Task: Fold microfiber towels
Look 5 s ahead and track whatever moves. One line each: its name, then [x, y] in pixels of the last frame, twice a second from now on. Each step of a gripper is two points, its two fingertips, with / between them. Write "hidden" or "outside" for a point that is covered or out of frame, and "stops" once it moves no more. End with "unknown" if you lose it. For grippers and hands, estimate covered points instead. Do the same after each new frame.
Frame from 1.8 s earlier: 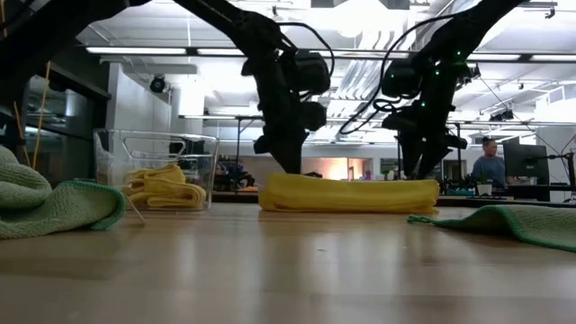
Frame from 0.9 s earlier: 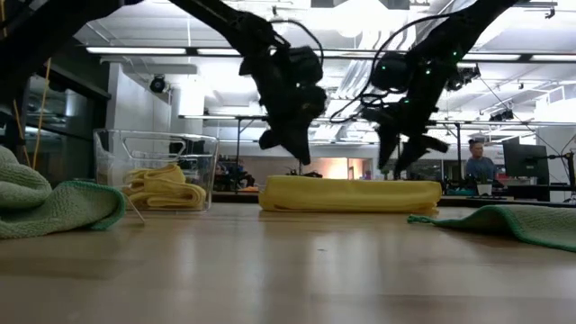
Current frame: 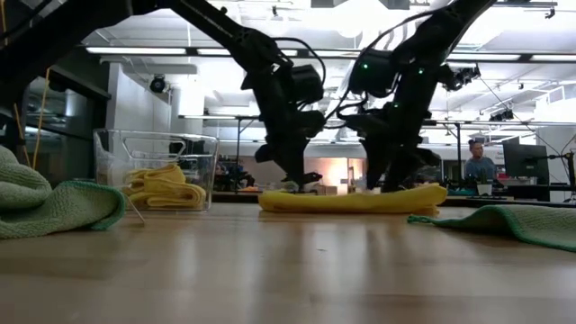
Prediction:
yellow microfiber towel: [351, 202] [351, 202] [351, 202] [353, 202] [365, 203] [385, 203] stops
robot's left gripper: [301, 183]/[301, 183] [311, 157]/[311, 157] [338, 152]/[338, 152] [307, 183]/[307, 183] [297, 194]/[297, 194] [301, 182]/[301, 182] [289, 184]/[289, 184] [280, 187]/[280, 187] [276, 203]/[276, 203] [276, 203]/[276, 203] [288, 209]/[288, 209]
robot's right gripper: [370, 190]/[384, 195] [402, 166]/[413, 168] [406, 182]/[419, 191] [408, 196]/[420, 202] [418, 206]/[431, 212] [443, 200]/[456, 204] [437, 158]/[451, 167] [450, 164]/[466, 172] [466, 180]/[483, 187] [457, 204]/[473, 210] [454, 200]/[470, 207]

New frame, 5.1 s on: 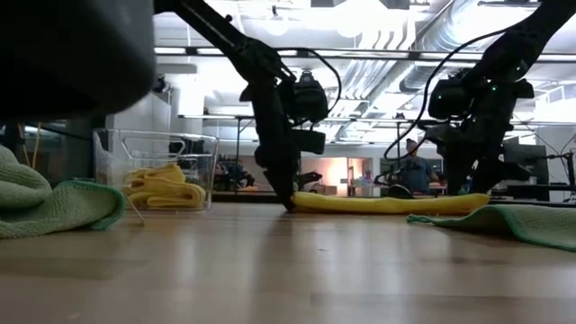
yellow microfiber towel: [389, 203] [389, 203] [389, 204] [393, 203] [395, 196] [377, 193] [362, 192] [354, 194] [348, 196] stops
robot's left gripper: [290, 211]/[290, 211] [290, 212]/[290, 212] [291, 213]/[291, 213] [292, 212]/[292, 212] [303, 211]/[303, 211] [303, 211]/[303, 211] [302, 211]/[302, 211] [301, 211]/[301, 211] [300, 208]/[300, 208] [317, 147]/[317, 147] [339, 172]/[339, 172]
robot's right gripper: [452, 197]/[468, 205] [454, 197]/[470, 205] [445, 208]/[462, 217] [443, 208]/[450, 212] [430, 173]/[431, 173] [393, 165]/[393, 165] [348, 175]/[348, 175] [333, 174]/[337, 179] [326, 153]/[339, 173] [350, 117]/[360, 135] [354, 146]/[365, 162]

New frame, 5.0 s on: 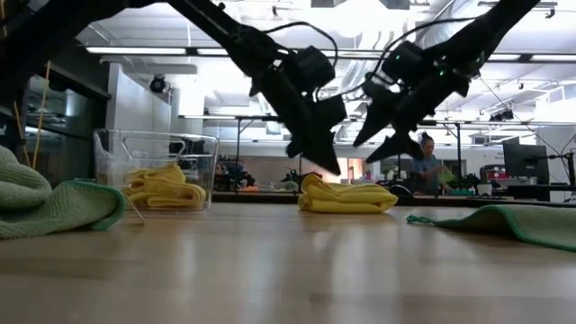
yellow microfiber towel: [347, 196] [350, 198] [352, 200] [352, 199] [352, 198] [352, 198] [352, 198] [356, 201] [360, 201] stops
robot's left gripper: [339, 172]/[339, 172] [326, 194]/[326, 194] [337, 203]/[337, 203] [360, 138]/[360, 138] [316, 5]/[316, 5] [287, 22]/[287, 22] [290, 26]/[290, 26] [291, 24]/[291, 24] [291, 25]/[291, 25] [311, 62]/[315, 54] [317, 161]/[309, 165]
robot's right gripper: [354, 146]/[365, 162] [357, 188]/[372, 200] [361, 192]/[375, 201] [359, 173]/[368, 180] [334, 176]/[346, 182] [355, 198]/[362, 199] [361, 202]/[364, 202] [312, 197]/[313, 198] [346, 161]/[347, 161] [370, 128]/[371, 128] [396, 102]/[397, 103]

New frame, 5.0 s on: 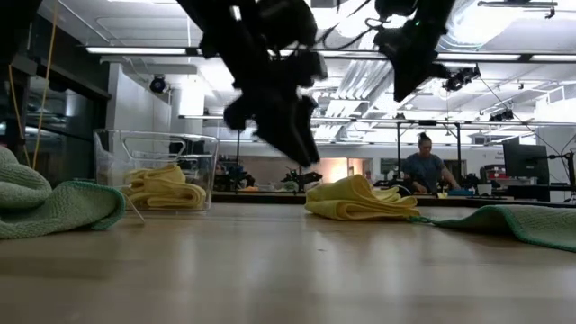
yellow microfiber towel: [361, 201] [361, 201] [364, 201] [360, 201] [358, 199] [368, 192] [378, 185] [311, 80] [223, 91] [189, 128] [190, 142]
robot's left gripper: [317, 161]/[309, 165] [325, 167]/[315, 179] [336, 197]/[323, 215] [333, 178]/[314, 196] [331, 190]/[308, 208] [337, 203]/[316, 220] [346, 176]/[346, 177] [297, 70]/[296, 70] [214, 79]/[214, 79] [187, 106]/[187, 106] [187, 130]/[187, 130]
robot's right gripper: [396, 102]/[397, 103] [422, 101]/[434, 114] [432, 101]/[445, 121] [430, 100]/[444, 120] [428, 102]/[442, 121] [428, 104]/[442, 123] [427, 105]/[442, 123] [422, 106]/[436, 123] [419, 117]/[433, 133] stops

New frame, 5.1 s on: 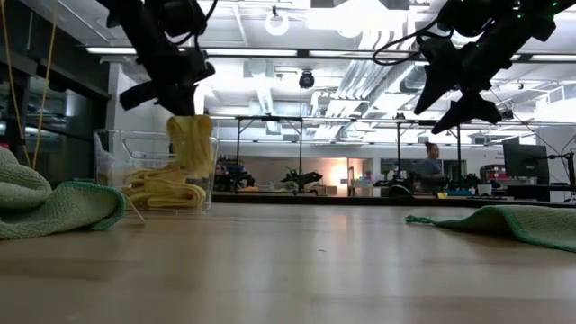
yellow microfiber towel: [192, 144] [191, 151] [187, 163] [180, 167] stops
robot's left gripper: [195, 128]/[195, 128] [187, 148]/[187, 148] [182, 159]/[181, 160] [168, 165]/[157, 170] [179, 123]/[165, 129] [175, 144]/[175, 143] [160, 151]/[160, 151] [239, 60]/[239, 60] [349, 79]/[349, 79] [426, 118]/[426, 118] [375, 98]/[375, 98]
robot's right gripper: [416, 115]/[432, 133] [415, 114]/[431, 132] [415, 114]/[431, 132] [415, 114]/[431, 132] [413, 112]/[429, 130] [413, 112]/[429, 130] [412, 109]/[426, 128] [424, 98]/[428, 121] [470, 106]/[460, 131] [523, 141]/[521, 152] [543, 201]/[543, 201]

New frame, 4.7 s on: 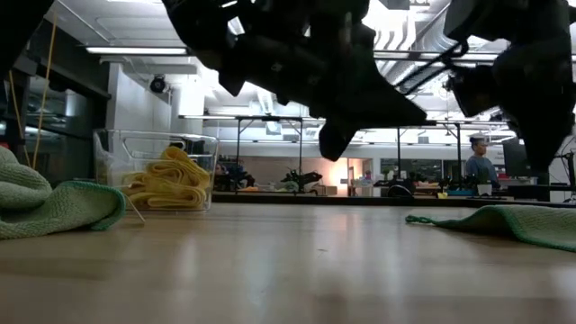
green microfiber towel: [513, 225] [511, 225] [488, 215] [477, 211] [477, 211] [477, 211] [477, 211] [477, 211] [477, 211] [477, 211] [466, 210]
robot's left gripper: [424, 116]/[424, 116] [335, 71]/[335, 71] outside [340, 17]/[341, 17] [343, 130]/[353, 125] [323, 180]/[339, 173] [309, 191]/[323, 189] [331, 169]/[336, 167] [379, 107]/[379, 106] [305, 107]/[305, 107] [298, 112]/[298, 112]
robot's right gripper: [540, 173]/[540, 173] [534, 223]/[534, 223] [377, 218]/[377, 218] [366, 150]/[366, 150] [385, 119]/[385, 119] [381, 118]/[381, 118] [376, 112]/[376, 112] [432, 178]/[432, 178] [422, 195]/[422, 195] [373, 207]/[373, 207] [351, 218]/[351, 218]

